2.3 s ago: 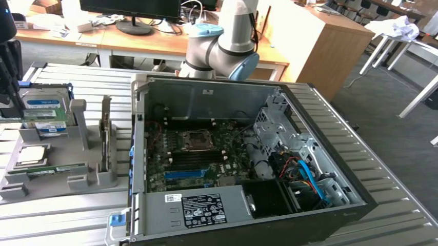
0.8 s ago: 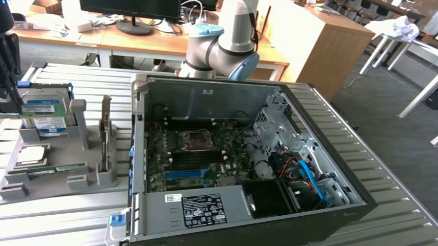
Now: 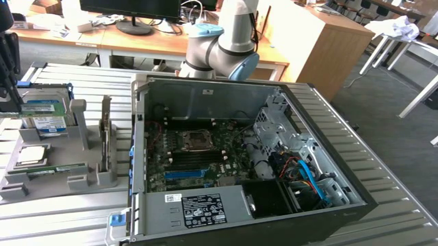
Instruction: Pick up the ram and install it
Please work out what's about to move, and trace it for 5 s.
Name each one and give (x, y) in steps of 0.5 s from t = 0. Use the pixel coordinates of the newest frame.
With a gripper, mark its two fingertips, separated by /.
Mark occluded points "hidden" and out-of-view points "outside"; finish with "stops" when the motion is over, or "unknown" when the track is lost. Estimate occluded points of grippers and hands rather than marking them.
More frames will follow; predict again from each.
green RAM stick: (9, 111) (9, 111) (12, 111) (16, 111) (21, 111) (26, 111) (31, 111) (36, 111) (40, 111) (45, 111) (50, 111)
gripper: (16, 109)/(15, 110) (16, 109)/(16, 110) (19, 109)/(18, 110) (24, 109)/(24, 110) (29, 109)/(29, 111) (34, 109)/(33, 111) (39, 109)/(38, 111) (43, 109)/(43, 111) (48, 110)/(47, 111) (52, 110)/(51, 111) (56, 110)/(55, 111)

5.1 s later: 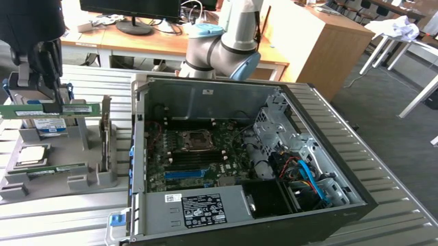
green RAM stick: (51, 111) (55, 111) (59, 111) (63, 111) (68, 111) (73, 111) (79, 111) (84, 111) (90, 111) (95, 111) (100, 111)
gripper: (56, 110)/(56, 111) (60, 110)/(60, 111) (64, 110)/(64, 111) (70, 110)/(69, 111) (75, 110)/(75, 111) (81, 110)/(80, 111) (86, 110)/(85, 111) (91, 110)/(90, 112) (96, 110)/(96, 112) (101, 111)/(101, 112) (106, 111)/(106, 112)

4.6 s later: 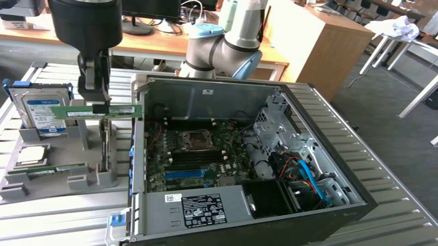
green RAM stick: (96, 111) (101, 111) (105, 111) (110, 112) (114, 112) (118, 112) (123, 112) (127, 112) (132, 112) (136, 112) (140, 113)
gripper: (102, 111)/(102, 112) (107, 111)/(107, 112) (111, 111)/(111, 112) (115, 111)/(115, 112) (119, 111)/(119, 112) (123, 111)/(123, 112) (127, 111)/(127, 112) (132, 111)/(132, 112) (136, 111)/(136, 112) (140, 111)/(140, 112) (144, 111)/(144, 112)

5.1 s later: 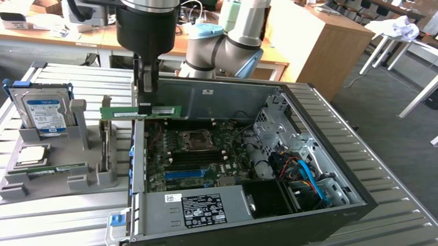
green RAM stick: (141, 113) (145, 113) (150, 113) (154, 113) (159, 113) (163, 113) (167, 113) (170, 113) (174, 113) (177, 113) (181, 113)
gripper: (145, 111)/(145, 113) (149, 111)/(149, 113) (154, 112)/(154, 113) (159, 112)/(159, 113) (163, 112)/(163, 113) (167, 112)/(167, 113) (170, 112)/(171, 113) (174, 112)/(174, 113) (177, 112)/(177, 113) (181, 112)/(181, 113) (185, 112)/(185, 113)

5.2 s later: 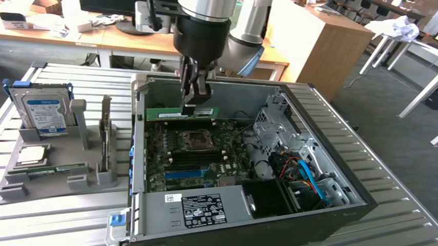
green RAM stick: (183, 113) (187, 113) (190, 114) (194, 114) (198, 114) (202, 114) (206, 114) (210, 114) (215, 114) (220, 113) (222, 113)
gripper: (186, 112)/(187, 113) (190, 112)/(191, 113) (194, 112)/(195, 113) (198, 112)/(199, 113) (202, 112)/(202, 114) (206, 113)/(206, 114) (210, 113)/(210, 114) (214, 113)/(215, 114) (218, 113)/(219, 114) (223, 112)/(224, 113) (227, 111)/(228, 112)

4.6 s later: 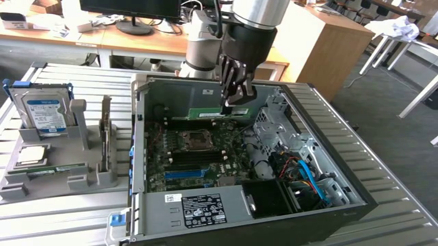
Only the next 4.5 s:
gripper: (224, 112)/(225, 113) (228, 111)/(229, 112) (231, 110)/(232, 111) (232, 110)/(233, 111) (232, 111)/(232, 112) (231, 112)/(232, 113) (231, 113)/(232, 114) (231, 113)/(232, 114) (229, 119)/(230, 120) (229, 119)/(230, 120)

